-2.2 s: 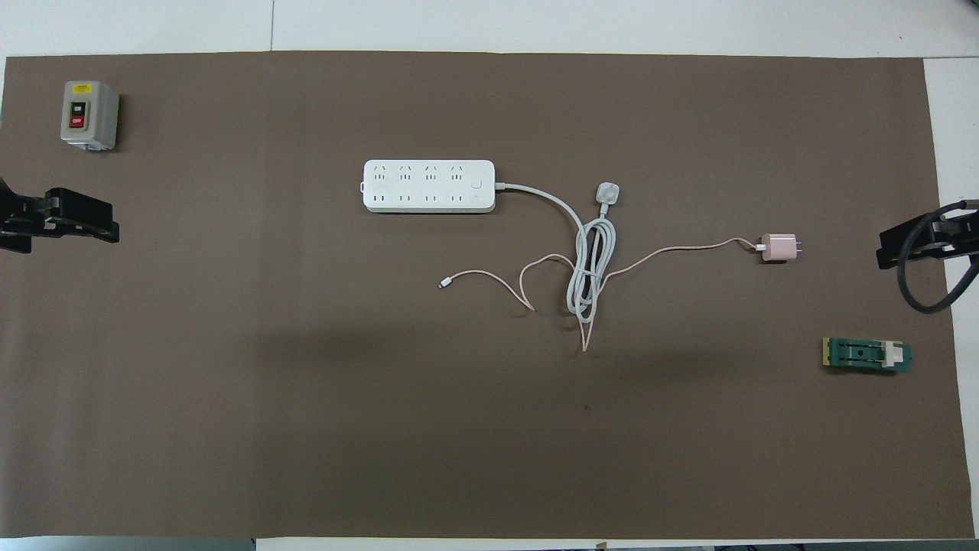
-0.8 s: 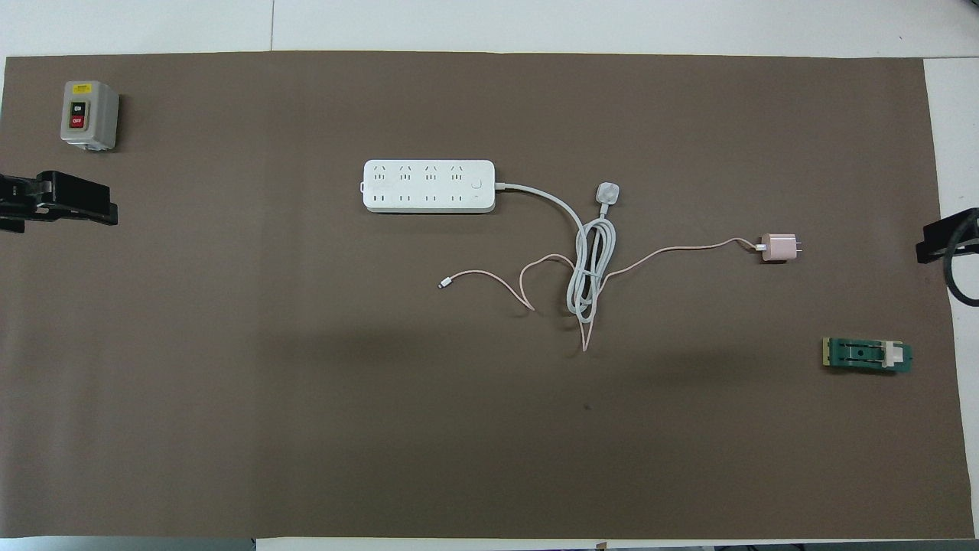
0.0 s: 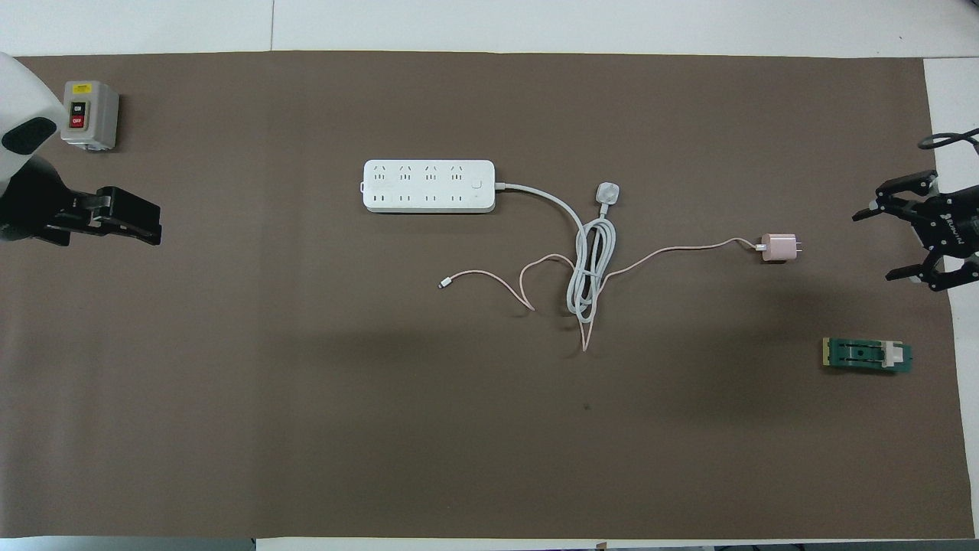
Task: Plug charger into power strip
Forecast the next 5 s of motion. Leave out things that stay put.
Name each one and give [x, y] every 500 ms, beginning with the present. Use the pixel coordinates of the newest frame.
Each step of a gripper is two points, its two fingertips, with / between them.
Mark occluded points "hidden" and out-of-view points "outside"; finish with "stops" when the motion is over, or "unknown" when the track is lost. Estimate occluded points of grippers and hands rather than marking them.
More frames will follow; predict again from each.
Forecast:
pink charger with cable: [780, 246] [780, 246] [780, 246] [780, 246] [778, 244] [759, 234] [692, 207] [608, 192] [529, 204] [480, 214] [474, 213]
robot's left gripper: [151, 234]/[65, 236] [213, 209]/[142, 216] [320, 171]/[283, 199] [340, 125]/[335, 164] [404, 171]/[417, 193] [448, 216]/[457, 233] [463, 205]/[463, 223] [461, 204]/[461, 222] [455, 201]/[457, 218] [417, 182]/[423, 198] [384, 169]/[393, 185]
robot's right gripper: [890, 271]/[858, 217] [826, 269]/[815, 215] [789, 264]/[784, 212] [782, 270]/[777, 219] [774, 259]/[771, 231] [755, 250]/[751, 222] [699, 219]/[693, 189] [592, 211]/[587, 179] [512, 227]/[507, 195] [475, 233]/[472, 200] [476, 231]/[473, 199]

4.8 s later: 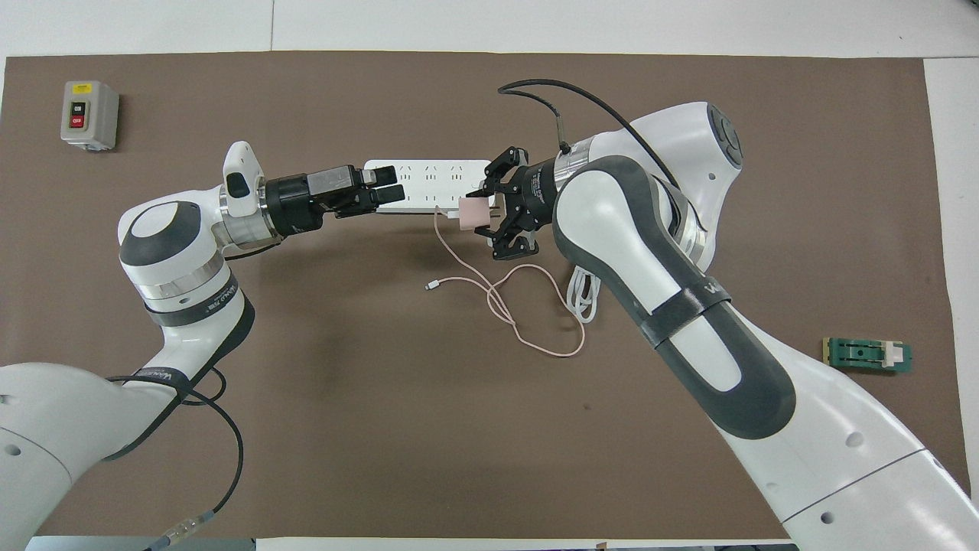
robot's left gripper: [392, 171]/[400, 188] [391, 171]/[400, 187] [433, 167]/[440, 182] [456, 171]/[459, 186] [456, 182]/[458, 198] [465, 185]/[466, 207] [472, 189]/[472, 211] [479, 198]/[479, 220] [479, 206]/[479, 227] [478, 205]/[478, 225] [482, 210]/[481, 218]

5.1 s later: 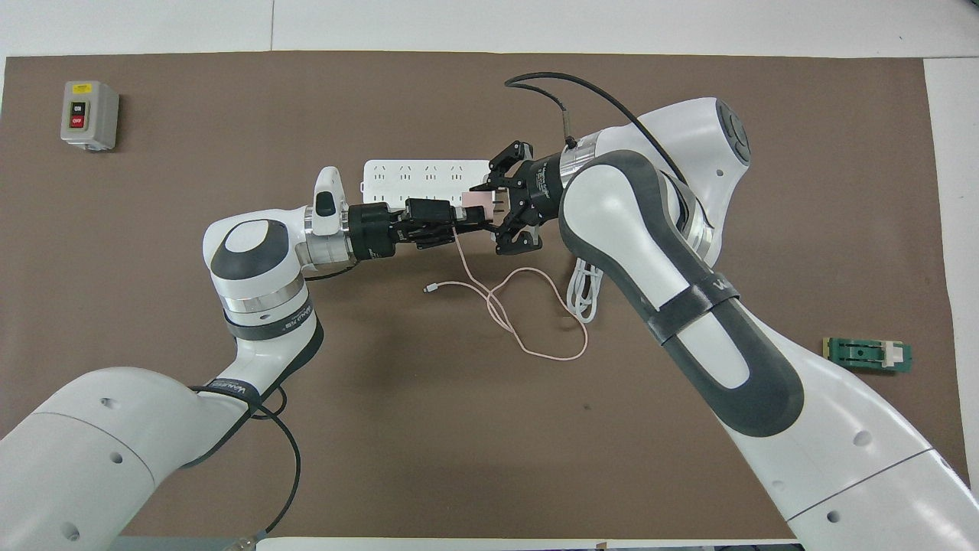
pink charger with cable: [477, 207] [468, 197] [405, 193] [285, 206] [118, 256] [89, 235] [62, 212] [63, 210] [84, 201] [186, 181] [300, 183]
robot's left gripper: [482, 210]/[481, 218] [473, 202]/[473, 210] [428, 189]/[427, 196] [252, 222]/[248, 230] [119, 270]/[107, 276] [88, 242]/[74, 246] [74, 223]/[55, 230] [64, 215]/[45, 229] [97, 184]/[82, 205] [211, 175]/[204, 198] [311, 176]/[310, 197]
robot's right gripper: [479, 226]/[476, 193] [483, 234]/[481, 178] [524, 207]/[525, 146] [606, 203]/[601, 139] [690, 220]/[665, 159] [775, 229]/[725, 186] [840, 217]/[774, 199] [914, 230]/[839, 225] [966, 260]/[881, 261] [957, 262]/[874, 263] [977, 261]/[893, 265]

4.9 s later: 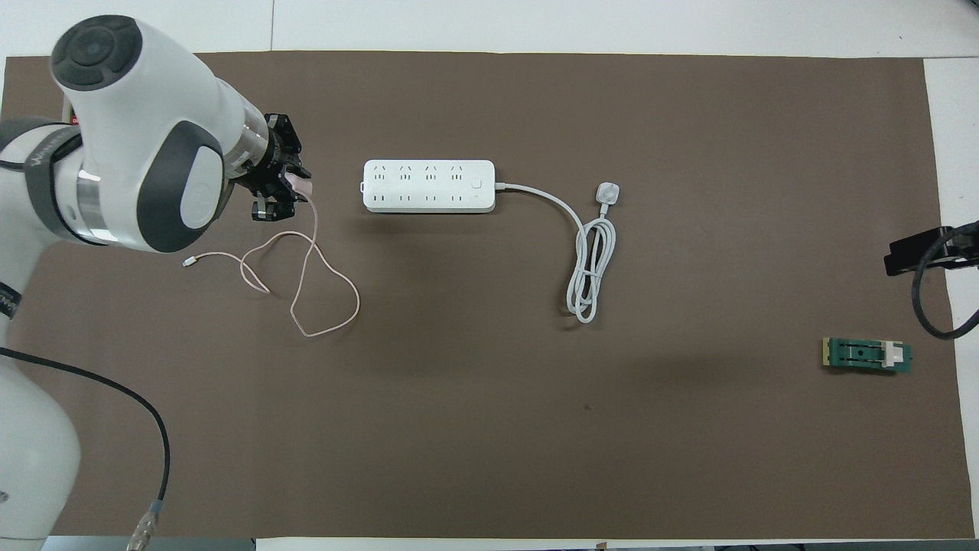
pink charger with cable: [297, 182] [320, 188] hidden hidden hidden hidden hidden hidden hidden hidden hidden
robot's left gripper: [302, 176]/[300, 197] [349, 178]/[350, 197] [371, 178]/[374, 196] [379, 183]/[382, 202] [378, 178]/[381, 196] [382, 178]/[385, 196] stops

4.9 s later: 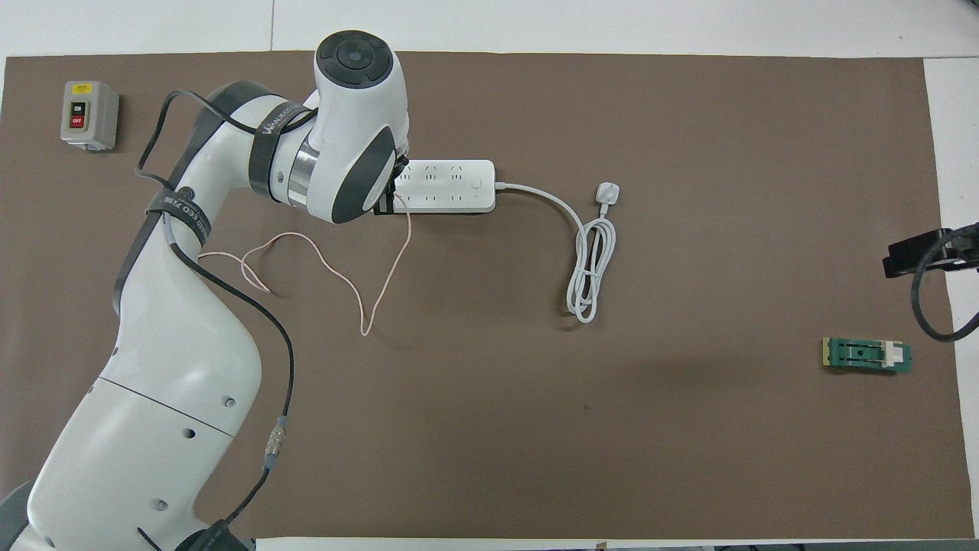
robot's left gripper: [385, 181]/[386, 199] [386, 186]/[386, 204] [385, 186]/[386, 204] [385, 186]/[385, 204] [373, 171]/[374, 207] [297, 96]/[292, 162] [139, 74]/[88, 126] [66, 102]/outside [34, 114]/outside [92, 189]/[4, 205] [118, 223]/[30, 230]

